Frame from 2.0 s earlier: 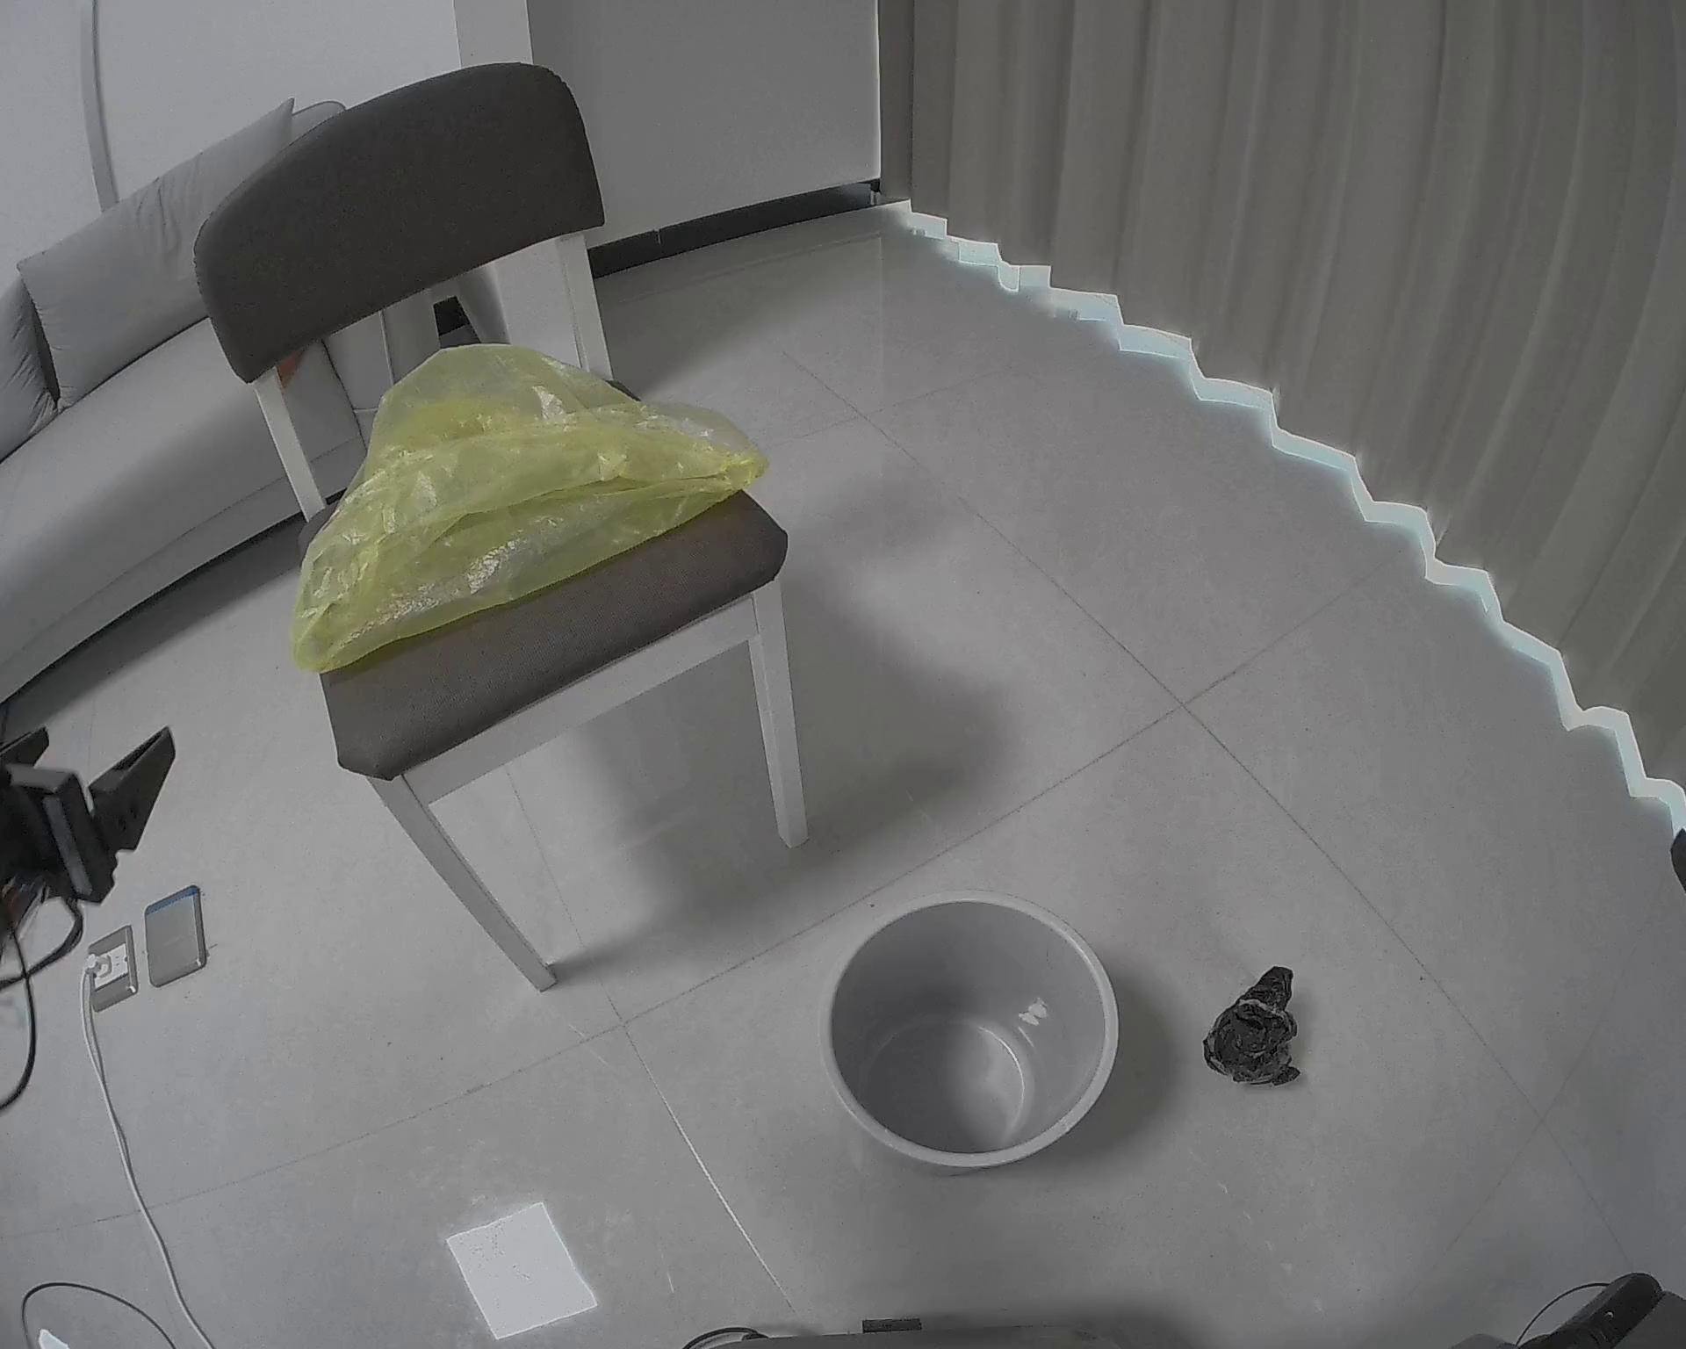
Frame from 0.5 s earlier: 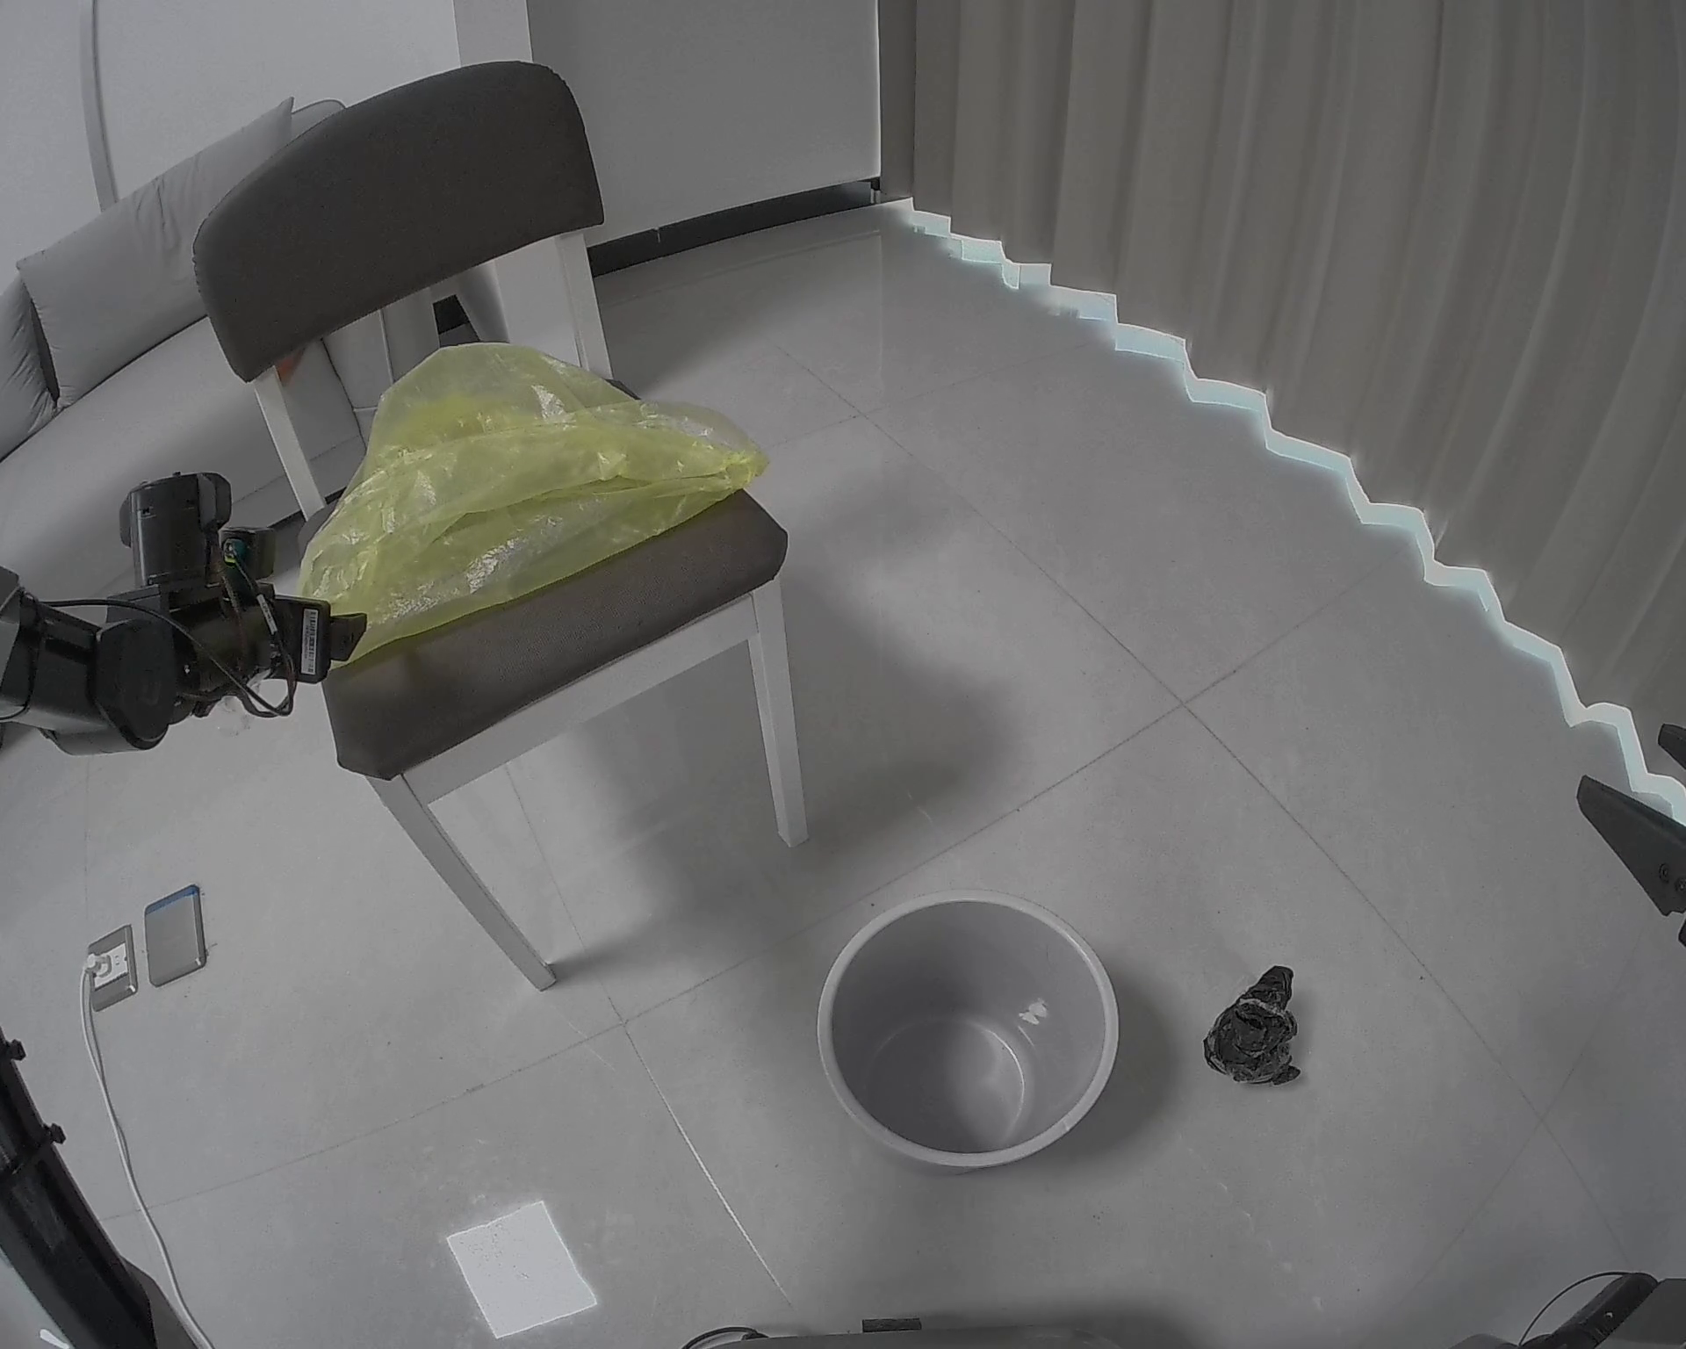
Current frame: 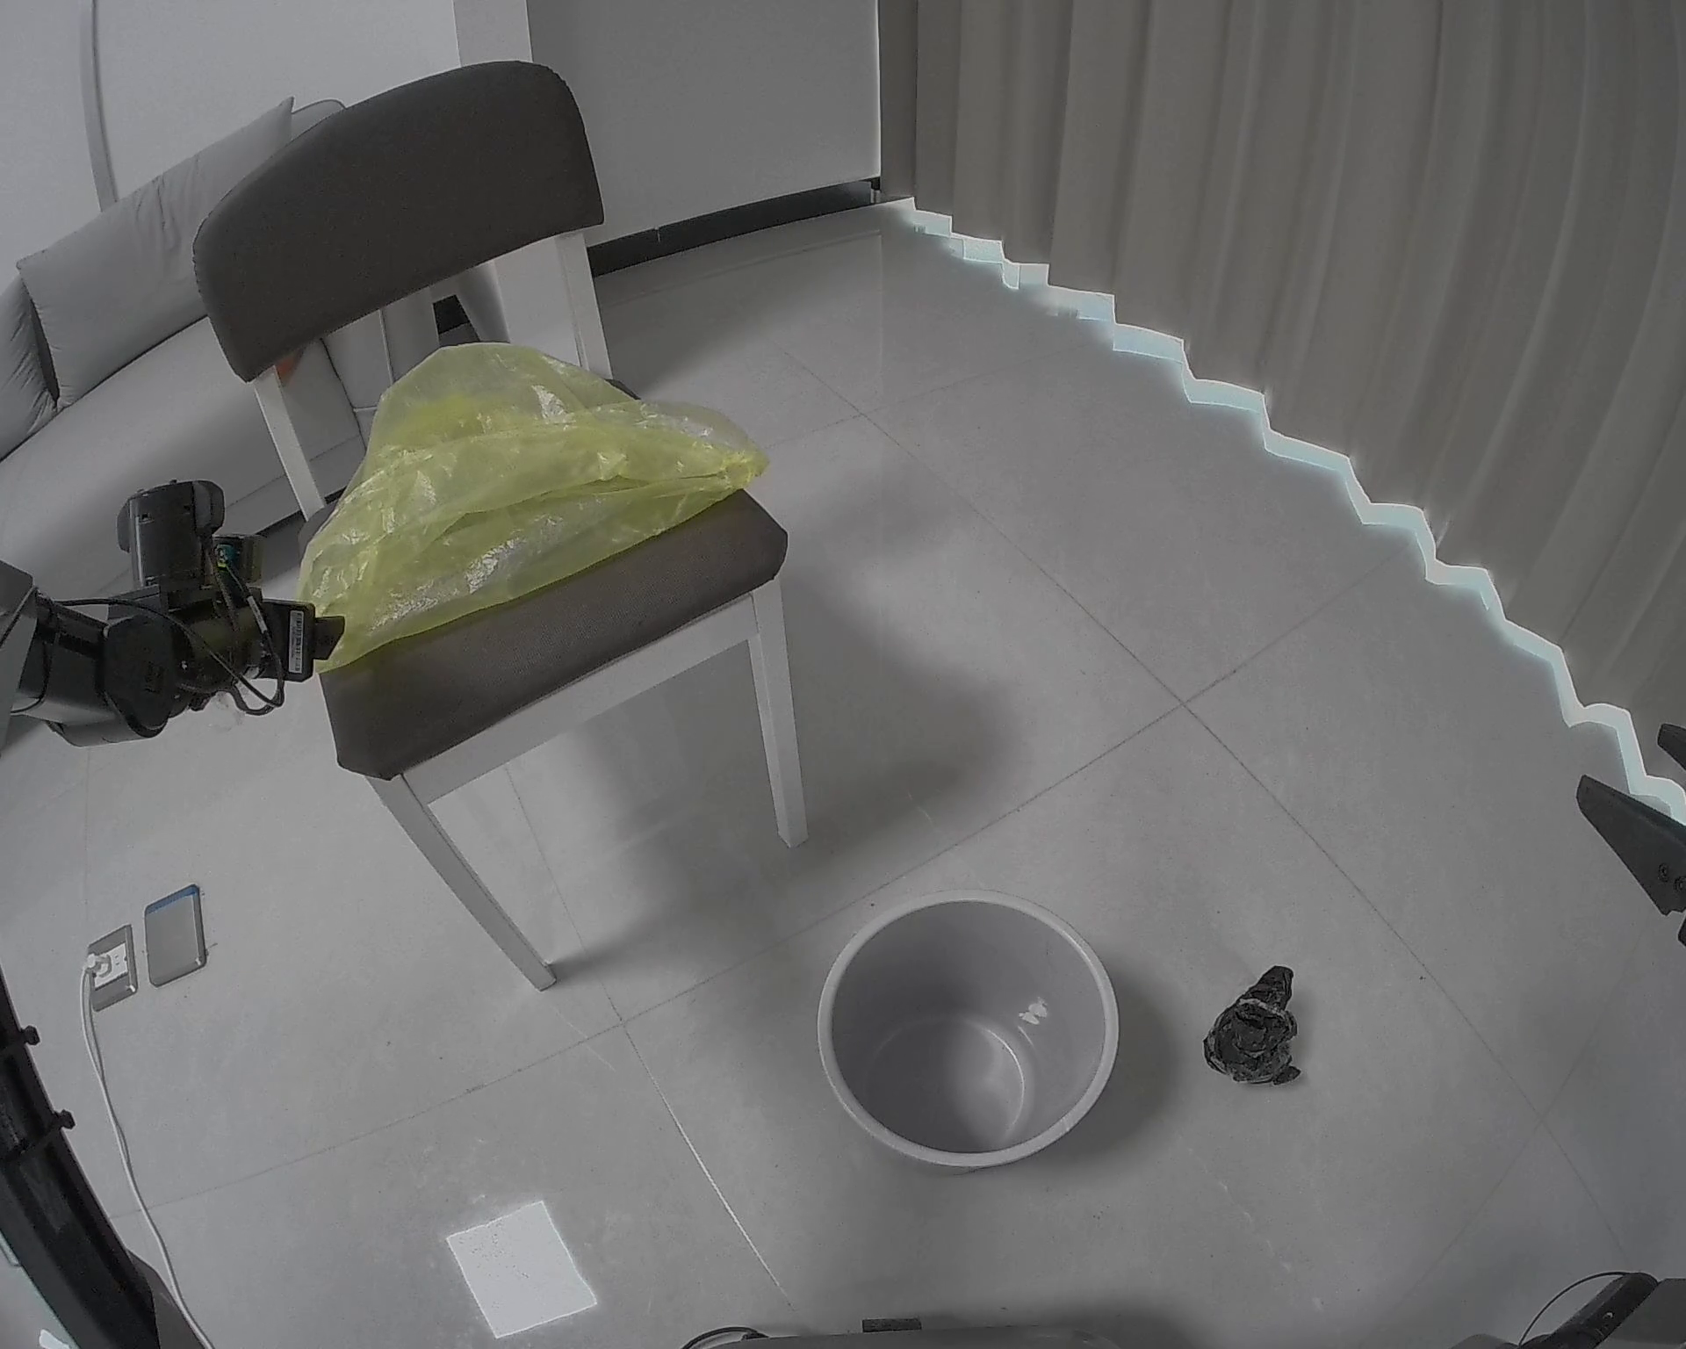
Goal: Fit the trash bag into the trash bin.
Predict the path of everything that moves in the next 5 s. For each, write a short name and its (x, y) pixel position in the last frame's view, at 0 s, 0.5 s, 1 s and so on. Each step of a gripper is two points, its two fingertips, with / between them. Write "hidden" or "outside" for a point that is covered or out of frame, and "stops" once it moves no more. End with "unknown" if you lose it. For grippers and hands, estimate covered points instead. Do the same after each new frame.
yellow plastic trash bag: (506, 495) (504, 487) (513, 480) (590, 554) (814, 720) (939, 742) (956, 768) (930, 775) (893, 727) (872, 711) (894, 722)
robot's left gripper: (245, 622)/(337, 633) (285, 595)/(290, 596) (404, 424)/(410, 425) (532, 388)/(535, 394) (706, 473)/(709, 483) (839, 546)/(844, 560) (839, 541)/(844, 553) (780, 502)/(784, 512) (789, 457)/(794, 467) (788, 430)/(793, 440) (790, 405)/(796, 413)
robot's right gripper: (1589, 778)/(1664, 733) (1589, 776)/(1665, 731) (1587, 758)/(1647, 702) (1481, 652)/(1541, 610) (1359, 560)/(1429, 555) (1222, 540)/(1307, 544) (1267, 602)/(1350, 599) (1308, 764)/(1386, 726) (1278, 885)/(1356, 826) (1236, 916)/(1316, 860) (1223, 892)/(1232, 886)

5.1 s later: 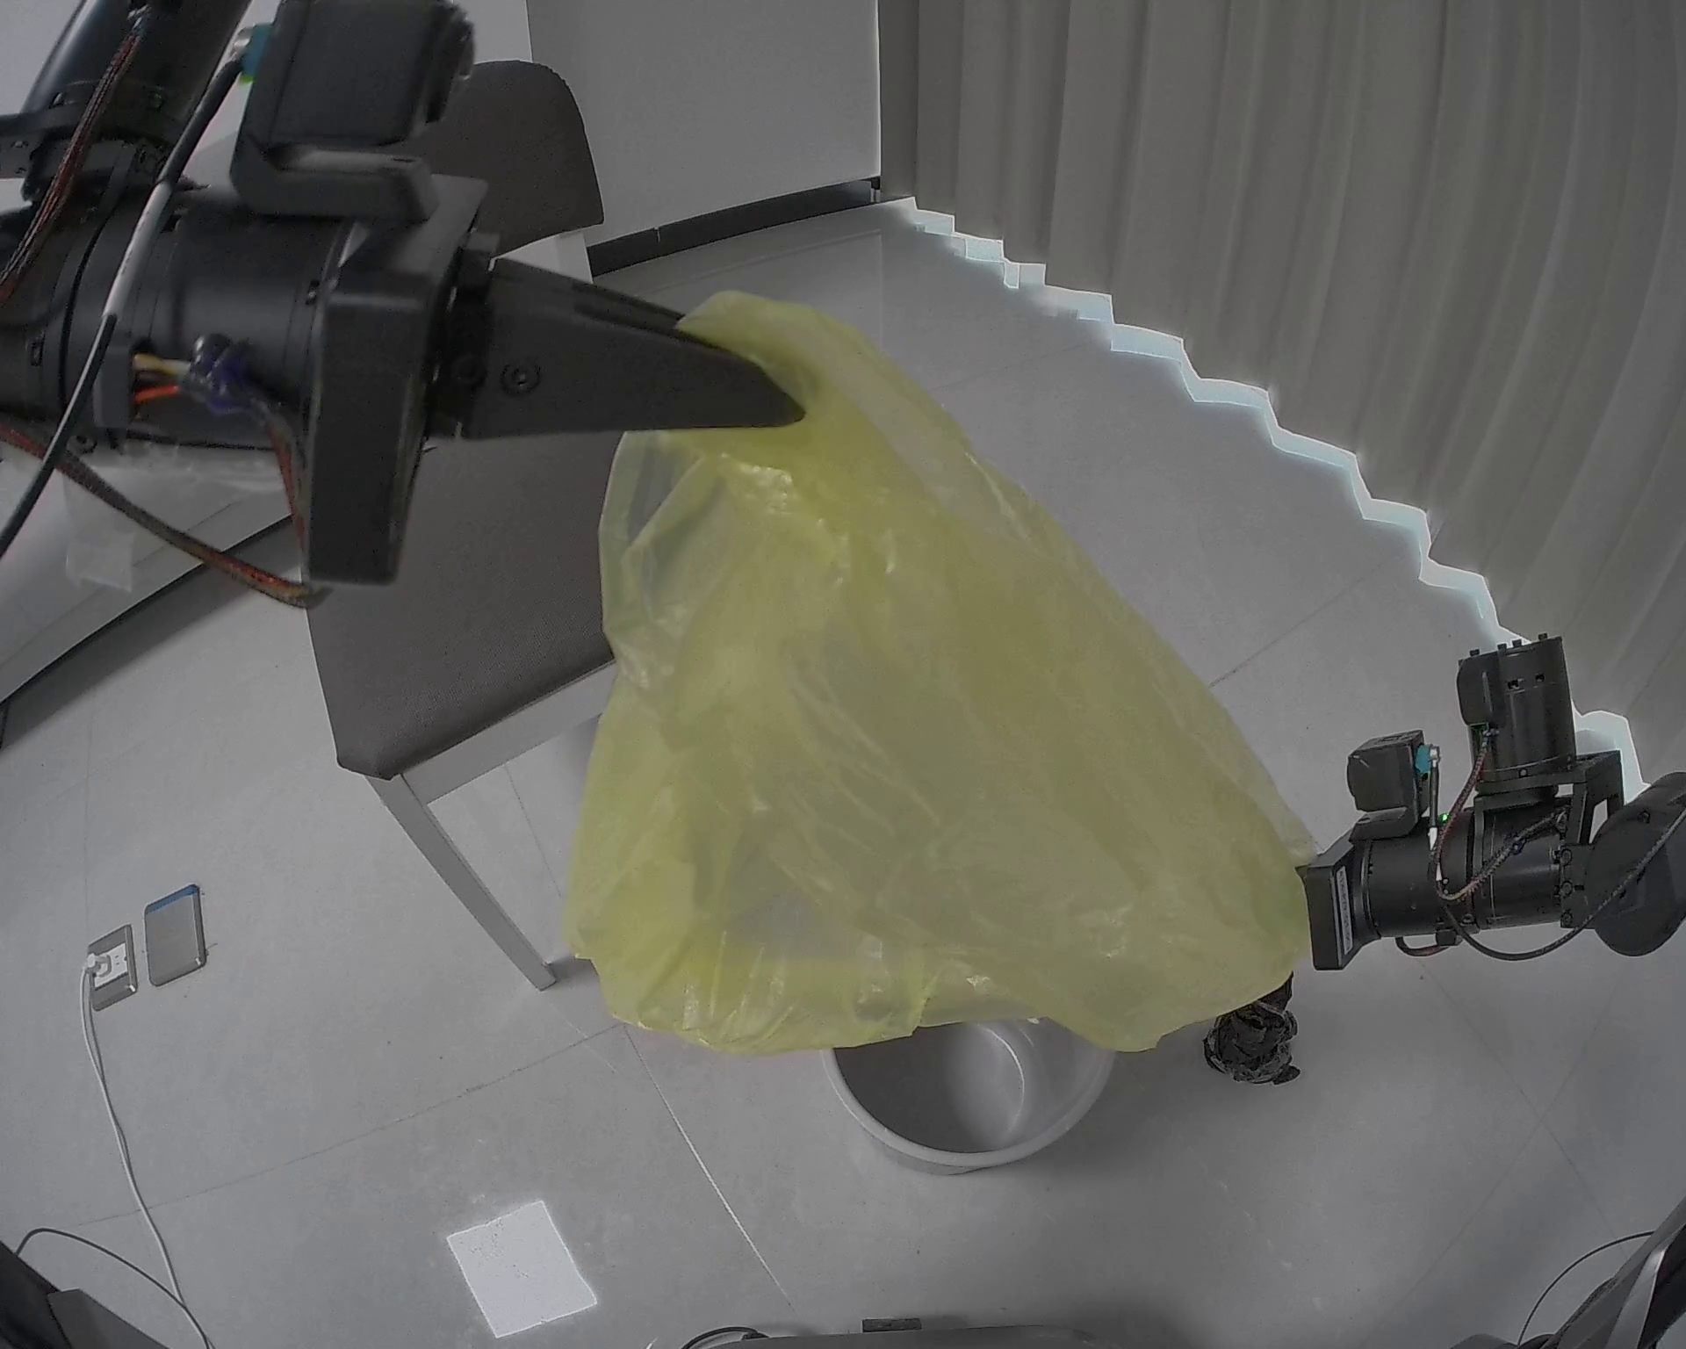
yellow plastic trash bag: (898, 725) (933, 746) (977, 806) (1022, 867) (1050, 895) (1069, 927) (1052, 980) (1036, 1033) (1003, 1045) (971, 1066) (967, 1090)
robot's left gripper: (792, 396)/(798, 405) (751, 497)/(761, 500) (779, 666)/(787, 665) (847, 853)/(854, 853) (907, 917)/(915, 917) (851, 954)/(858, 954) (782, 1055)/(787, 1055) (814, 1155)/(820, 1155) (743, 1071)/(749, 1071) (717, 1110)/(723, 1111) (693, 1159)/(699, 1161)
robot's right gripper: (1226, 890)/(1230, 888) (1226, 878)/(1230, 875) (1208, 878)/(1213, 876) (1191, 931)/(1195, 929) (1228, 992)/(1232, 990) (1229, 989)/(1233, 987) (1167, 1026)/(1172, 1023) (1245, 1087)/(1249, 1084) (1173, 1023)/(1177, 1020) (1197, 1069)/(1201, 1067) (1234, 1096)/(1237, 1093)

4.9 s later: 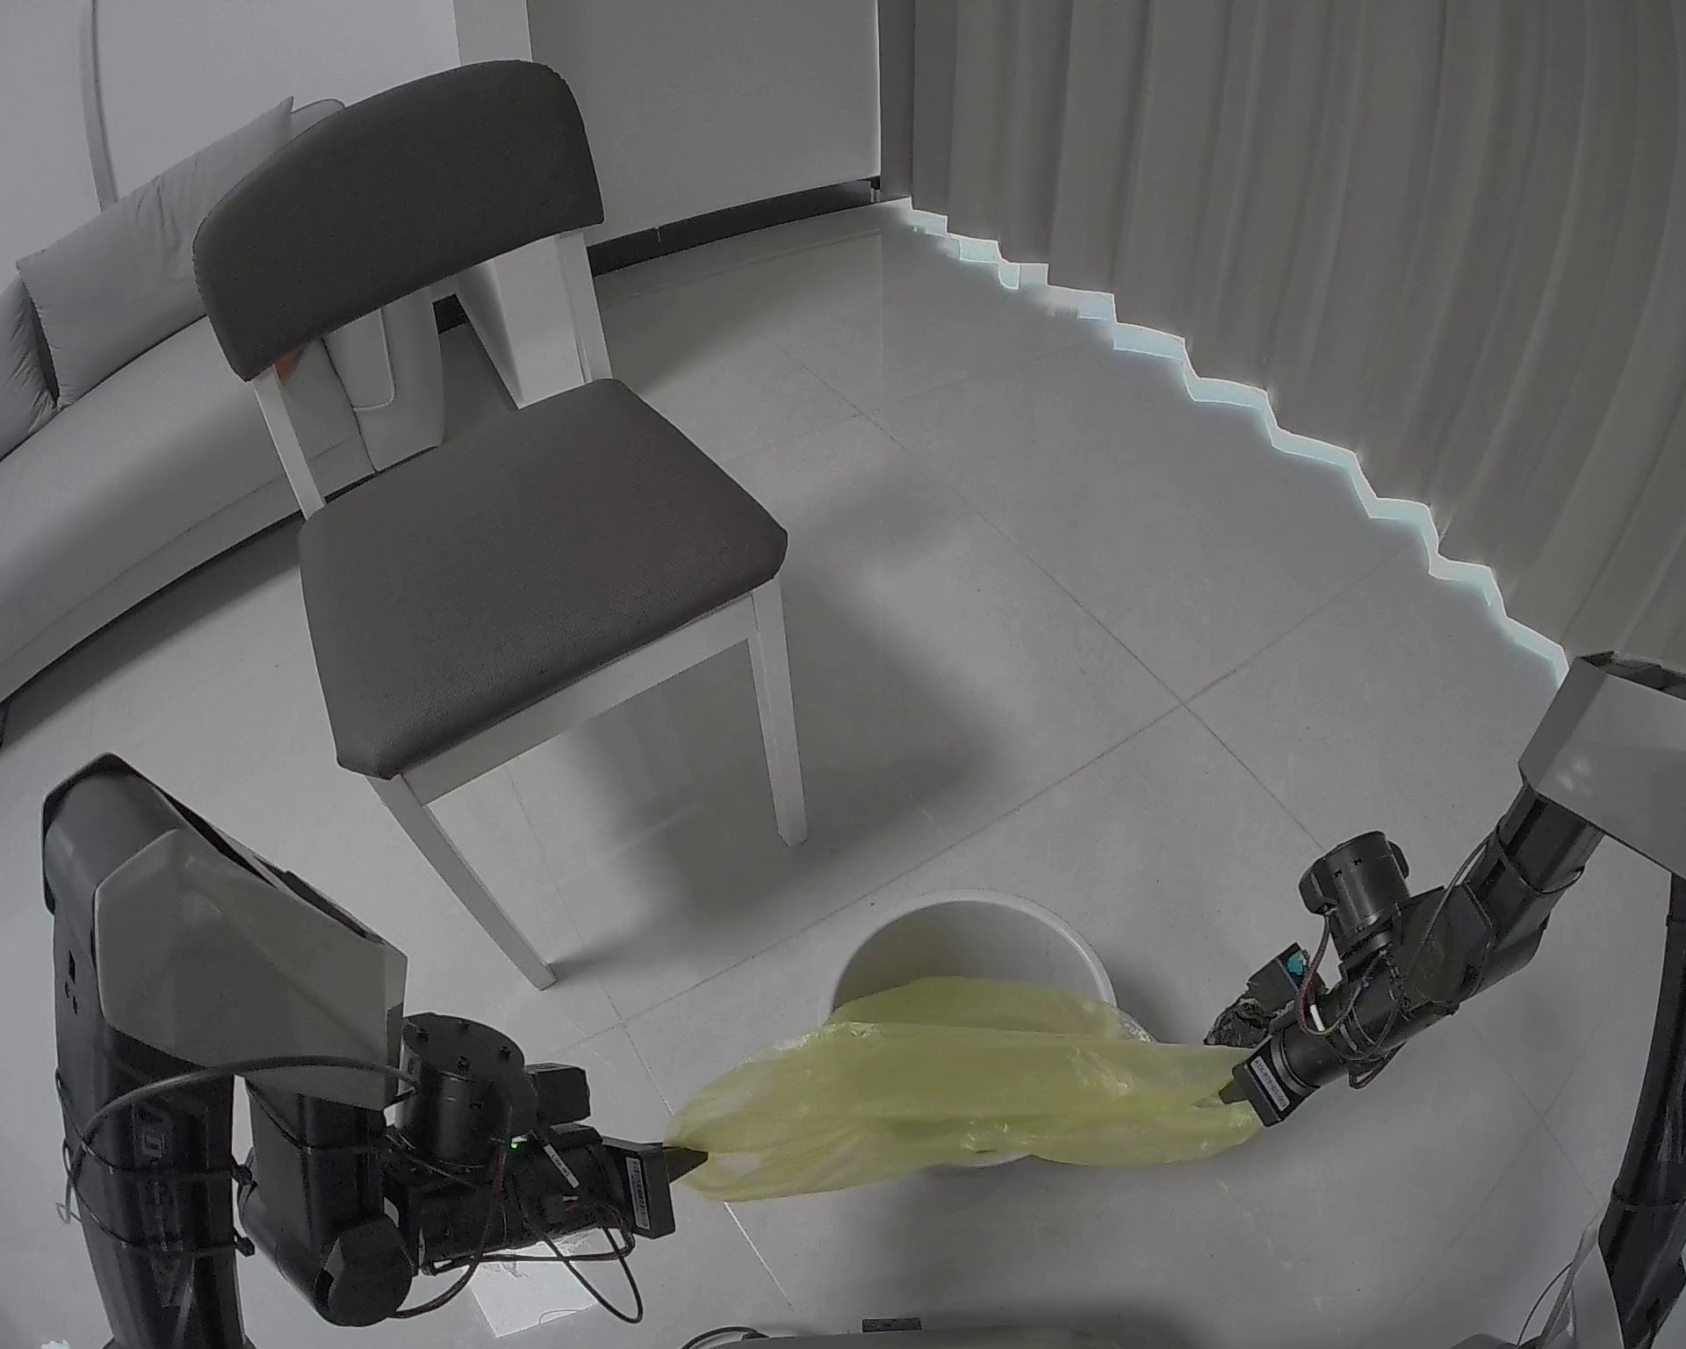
yellow plastic trash bag: (967, 1083) (967, 1117) (967, 1091) (965, 1093) (966, 1098) (965, 1097) (963, 1096) (960, 1097) (956, 1096) (966, 1070) (976, 1008)
robot's left gripper: (699, 1154)/(705, 1155) (664, 1188)/(670, 1190) (682, 1128)/(687, 1129) (696, 1106)/(703, 1108) (646, 1075)/(750, 1098) (631, 1054)/(738, 1075) (618, 1048)/(725, 1068) (615, 1052)/(722, 1072) (616, 1047)/(723, 1067) (614, 1043)/(722, 1063) (604, 1037)/(712, 1055)
robot's right gripper: (1225, 1094)/(1229, 1091) (1261, 1104)/(1265, 1101) (1242, 1058)/(1245, 1055) (1204, 1088)/(1252, 1045) (1109, 1059)/(1186, 971) (972, 1059)/(1044, 966) (976, 1101)/(1043, 1003) (964, 1119)/(1028, 1019) (962, 1120)/(1010, 1041) (983, 1012)/(986, 1008) (985, 862)/(989, 858)

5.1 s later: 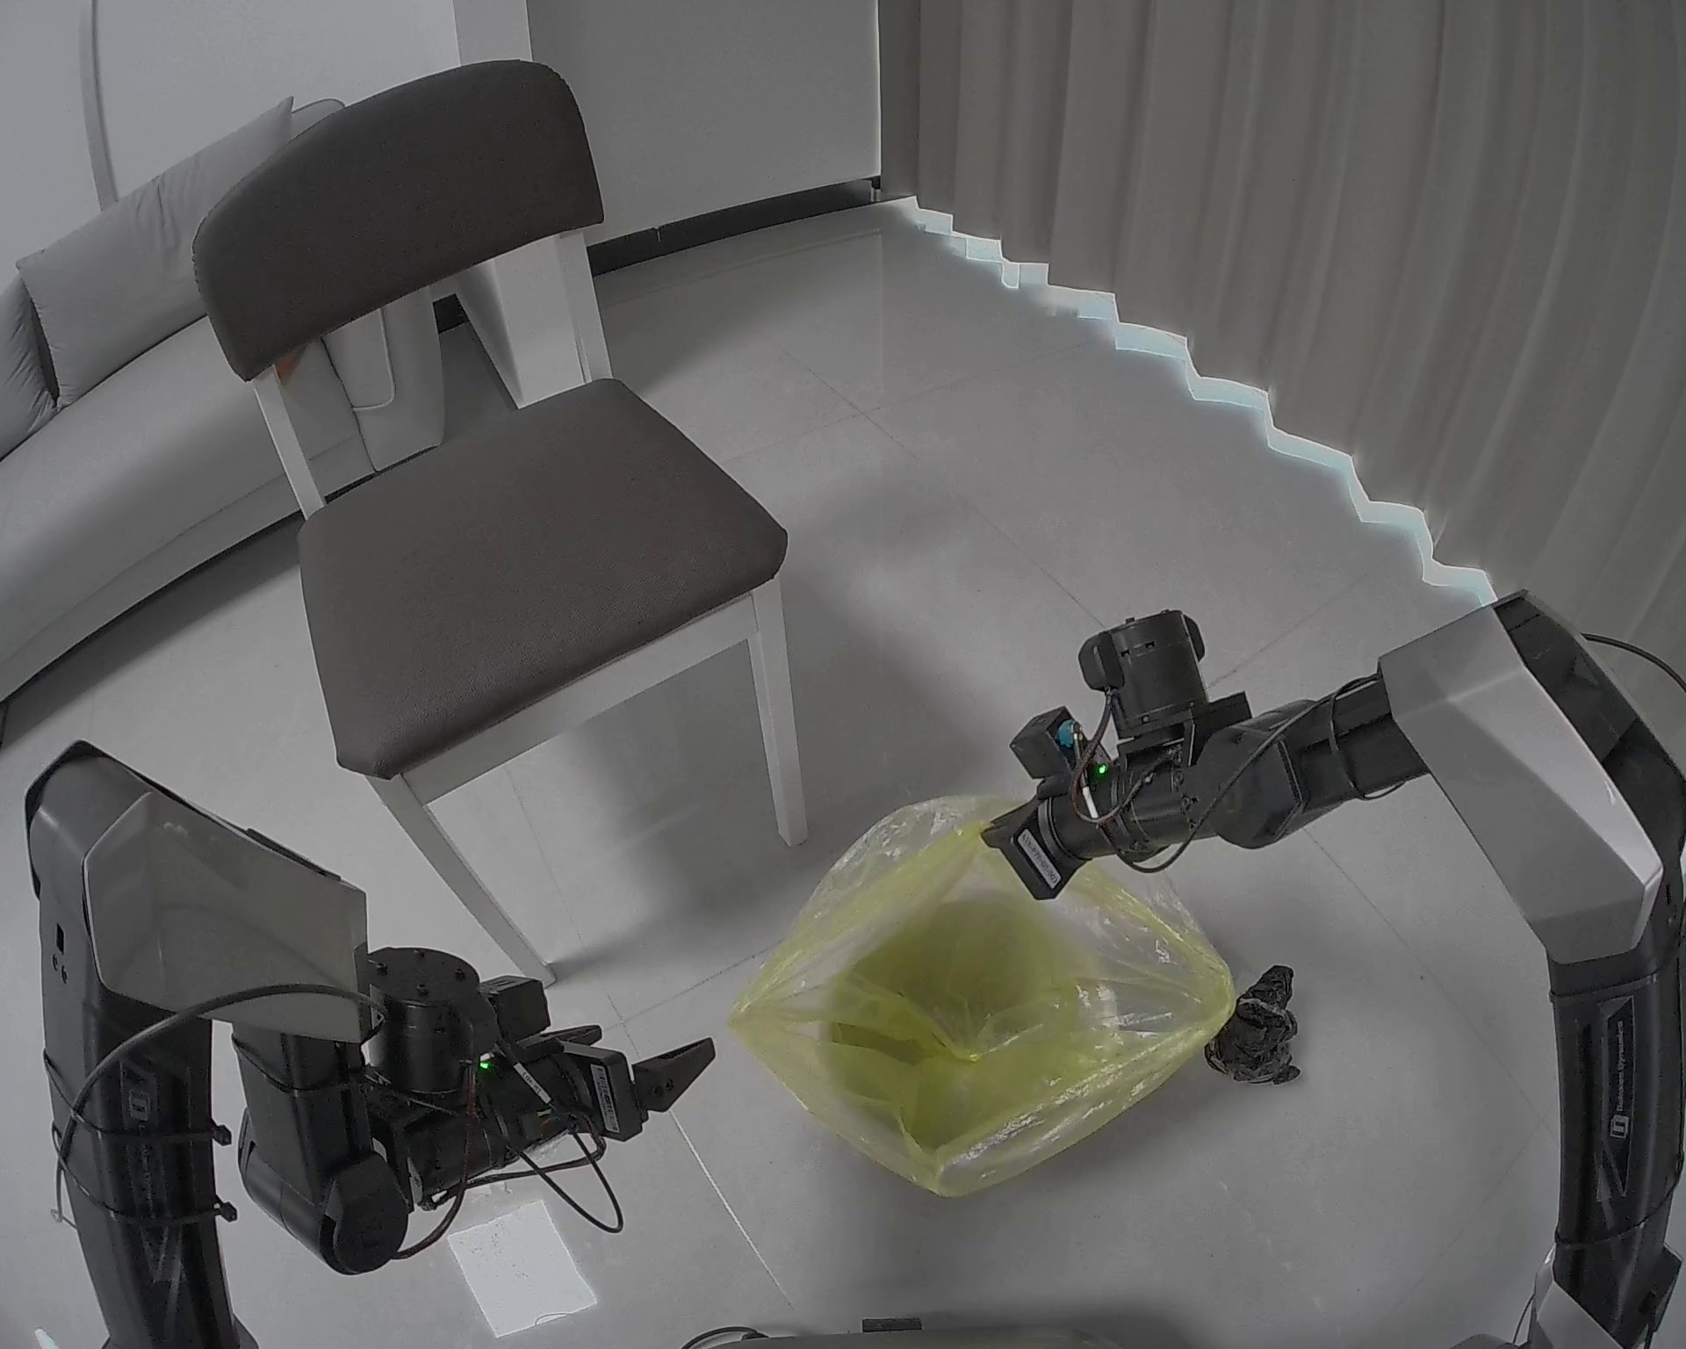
robot's left gripper: (602, 1037)/(710, 1055) (595, 1037)/(702, 1053) (608, 1002)/(715, 1016) (656, 945)/(762, 959) (692, 950)/(794, 959) (692, 935)/(790, 938) (678, 924)/(774, 928) (654, 910)/(753, 922) (629, 922)/(732, 934) (671, 982)/(774, 999) (676, 1001)/(778, 1019)
robot's right gripper: (987, 834)/(991, 830) (981, 830)/(999, 814) (944, 833)/(1030, 778) (1071, 873)/(1159, 822) (1151, 942)/(1235, 889) (1134, 963)/(1213, 913) (1133, 949)/(1209, 893) (1154, 952)/(1225, 886) (1141, 947)/(1220, 879) (1028, 1014)/(1110, 936) (1094, 1081)/(1166, 991)

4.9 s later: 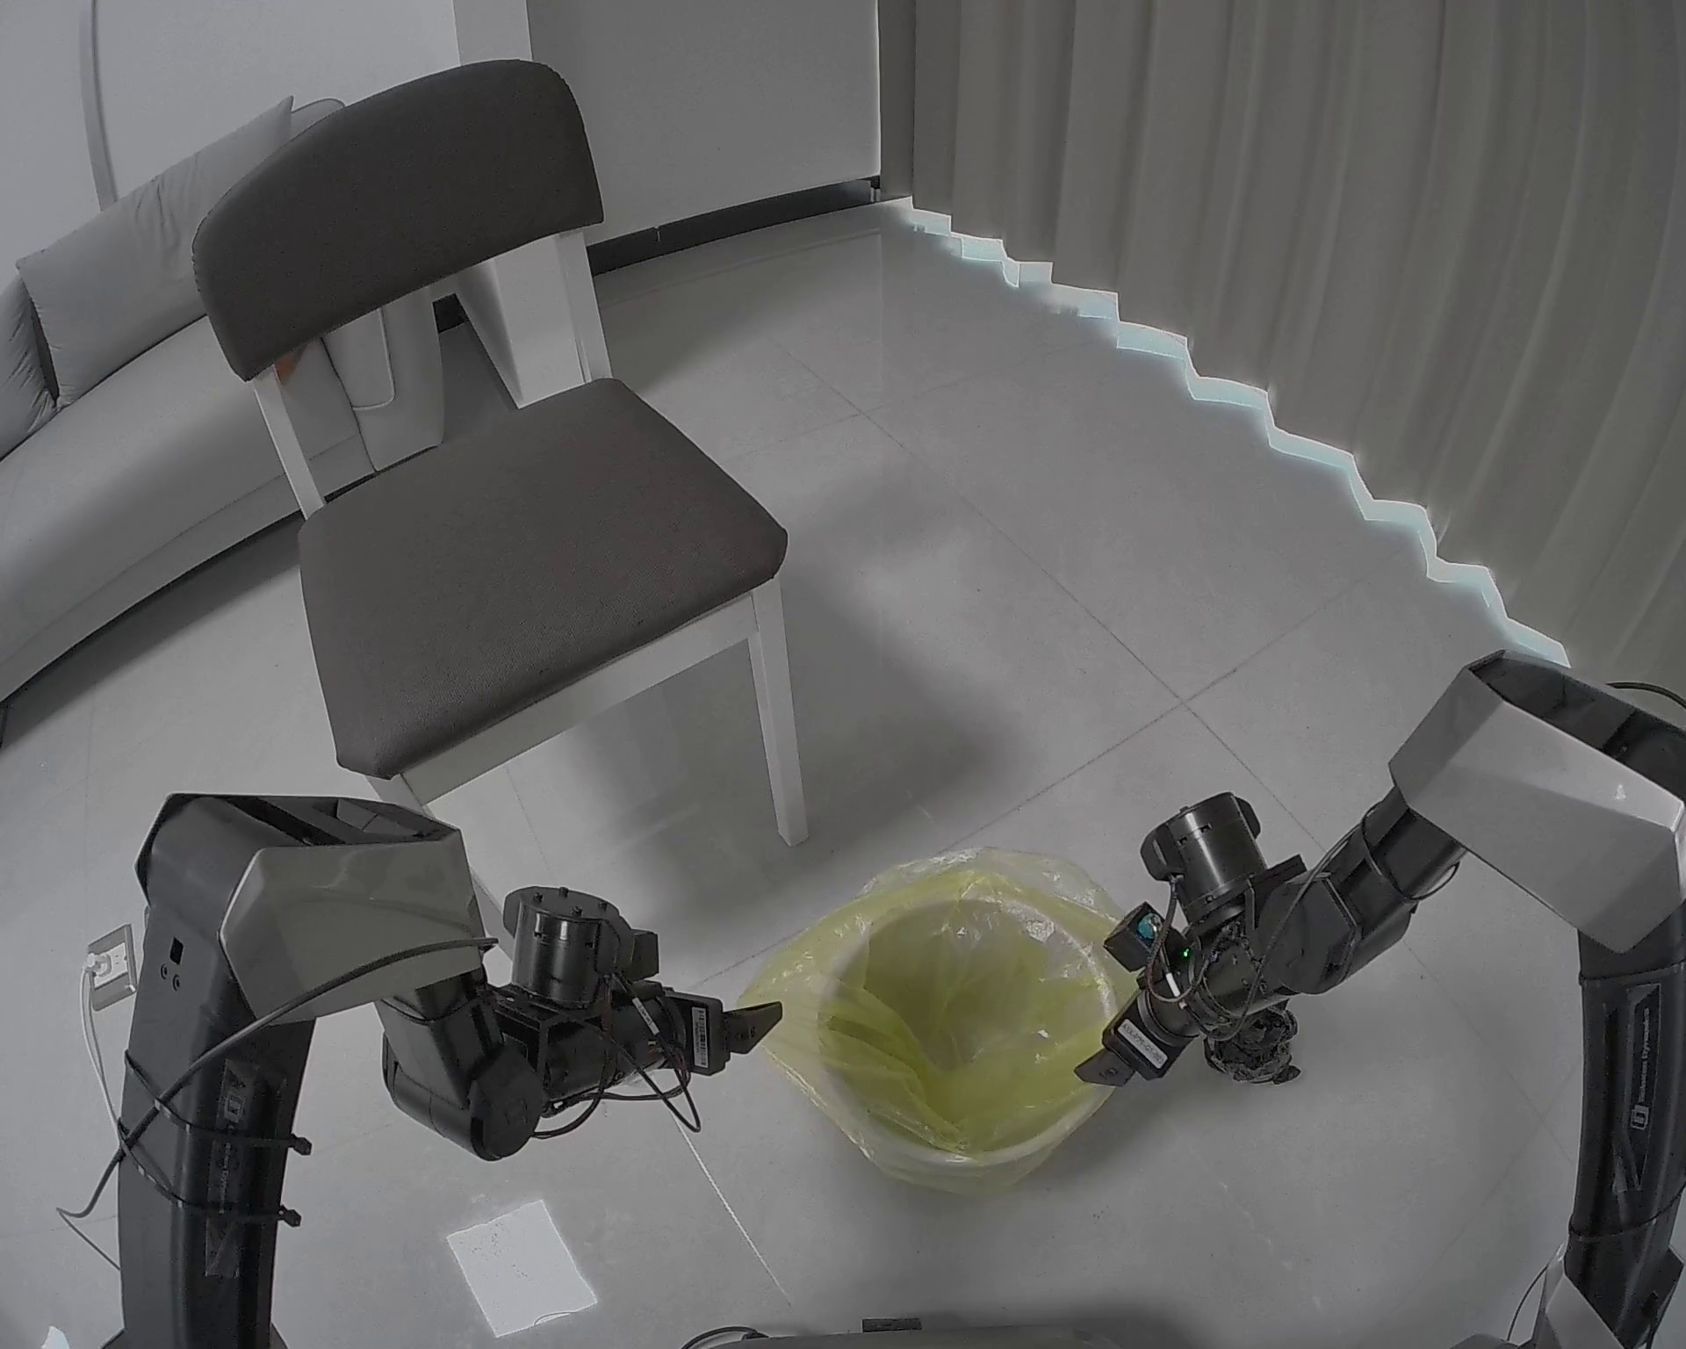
yellow plastic trash bag: (954, 1014) (964, 1014) (969, 1012) (967, 992) (967, 988) (967, 954) stops
crumpled black plastic wad: (1254, 1030) (1254, 1030) (1254, 1030) (1252, 1010) (1251, 1006) (1246, 977) (1246, 977) (1244, 1006) (1243, 1013) stops
round grey trash bin: (967, 1025) (967, 1025) (967, 1025) (965, 1003) (964, 999) (967, 956) stops
robot's left gripper: (675, 996)/(777, 1014) (675, 1020)/(776, 1037) (665, 983)/(768, 1000) (647, 917)/(748, 931) (648, 929)/(748, 943) (664, 930)/(763, 948) (664, 943)/(763, 961) (665, 947)/(763, 964) (668, 951)/(765, 969) (669, 959)/(767, 978) (673, 966)/(771, 985)
robot's right gripper: (1081, 1064)/(1156, 978) (1124, 1118)/(1191, 1022) (1227, 1006)/(1303, 934) (1243, 965)/(1318, 906) (1223, 934)/(1295, 882) (1211, 915)/(1283, 866) (1212, 945)/(1283, 897) (1231, 1025)/(1288, 987) (1265, 1029)/(1268, 1027) (1225, 1035)/(1295, 998) (1213, 1092)/(1279, 1058)

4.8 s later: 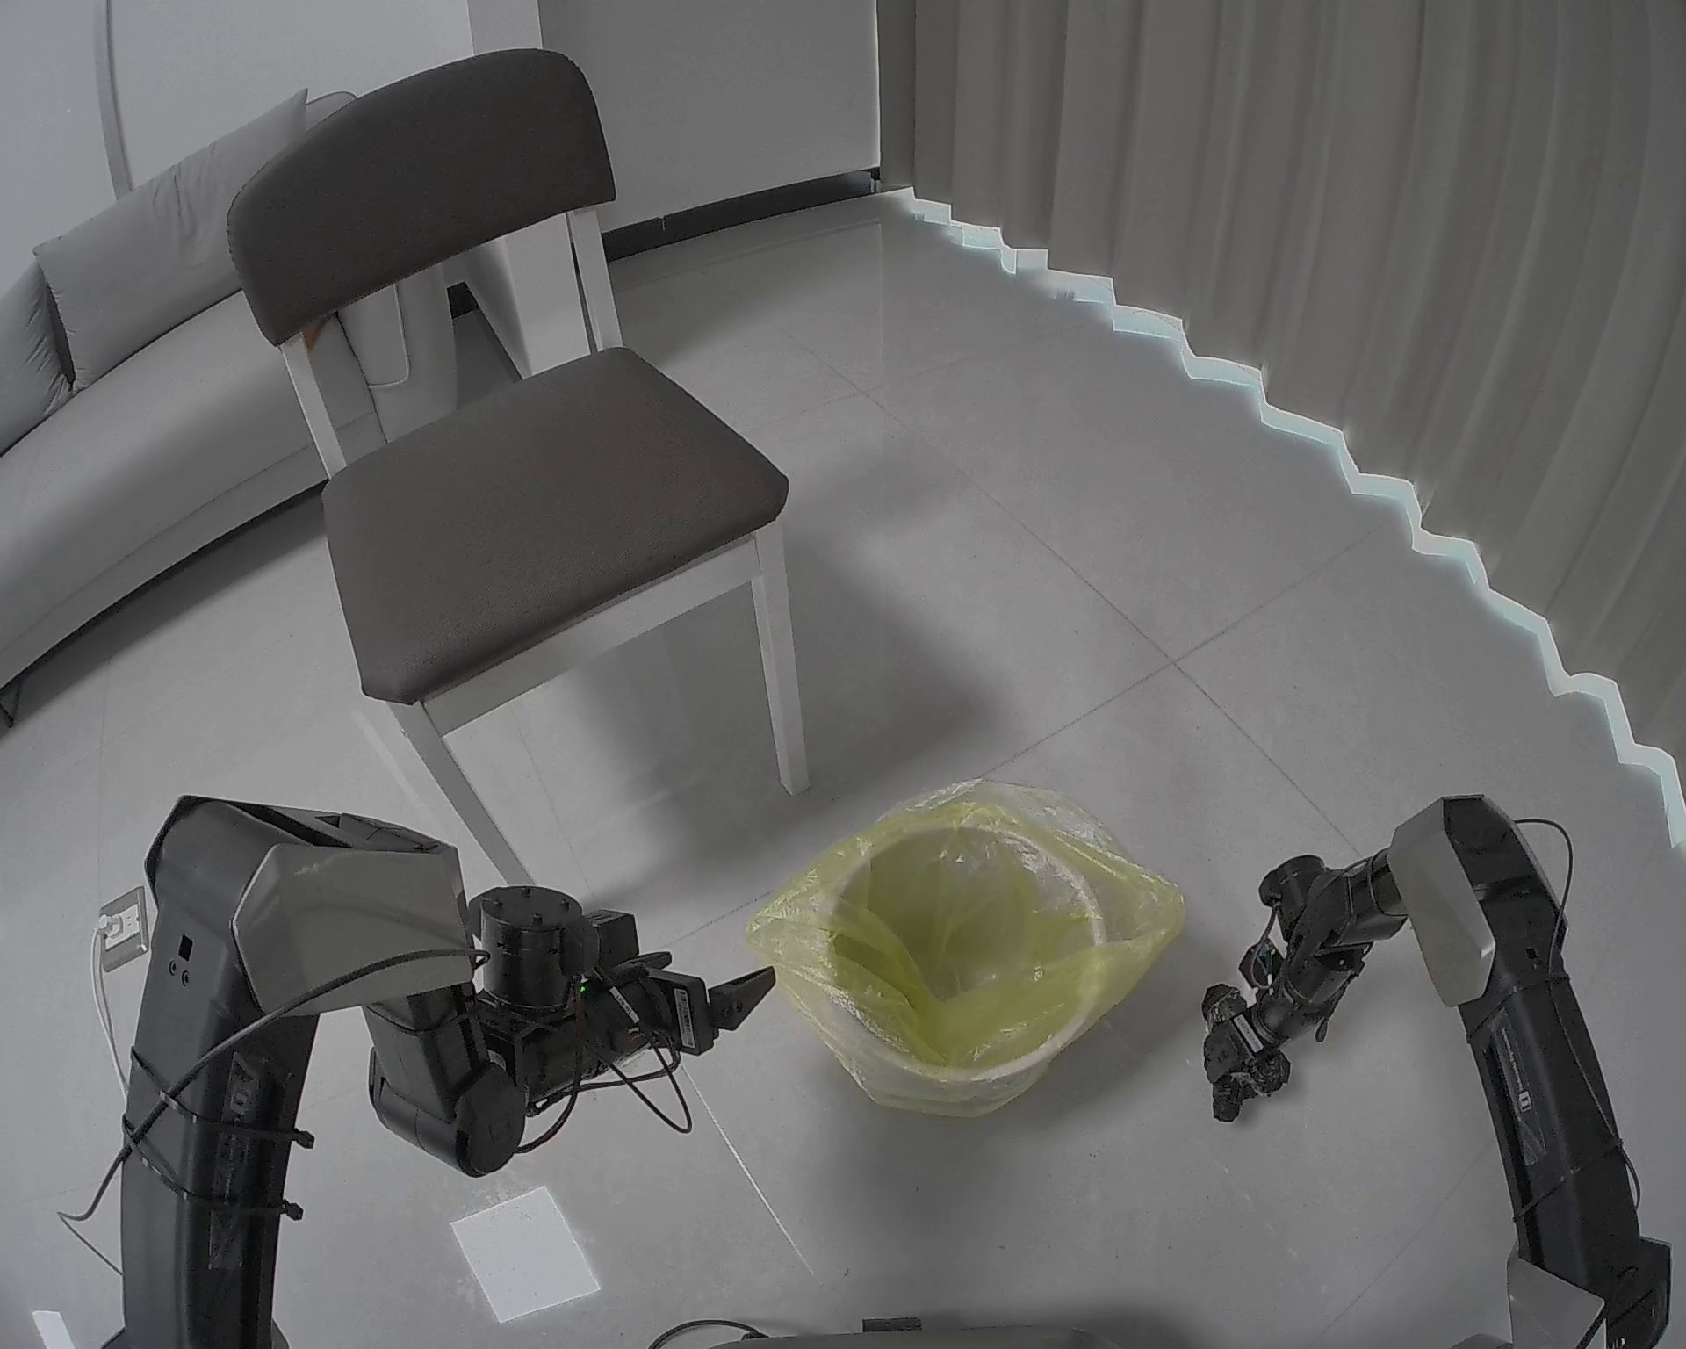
crumpled black plastic wad: (1243, 1014) (1246, 1030) (1142, 930) (1037, 830) (990, 816) (982, 859) (973, 902) (950, 943) (917, 983) (904, 999) (911, 997)
robot's left gripper: (672, 961)/(771, 980) (674, 968)/(772, 987) (659, 944)/(757, 963) (607, 892)/(710, 906) (572, 889)/(678, 902) (571, 884)/(677, 896) (573, 887)/(678, 897) (584, 893)/(690, 903) (600, 906)/(705, 916) (600, 915)/(706, 926) (595, 919)/(700, 928)
robot's right gripper: (1219, 1073)/(1289, 1036) (1245, 1077)/(1251, 1074) (1255, 890)/(1259, 888) (1107, 809)/(1112, 805) (955, 932)/(960, 927) (974, 974)/(979, 970) (989, 971)/(993, 966) (930, 1017)/(1003, 946) (1001, 947)/(1084, 884) (1100, 918)/(1180, 866) (1107, 943)/(1182, 892)

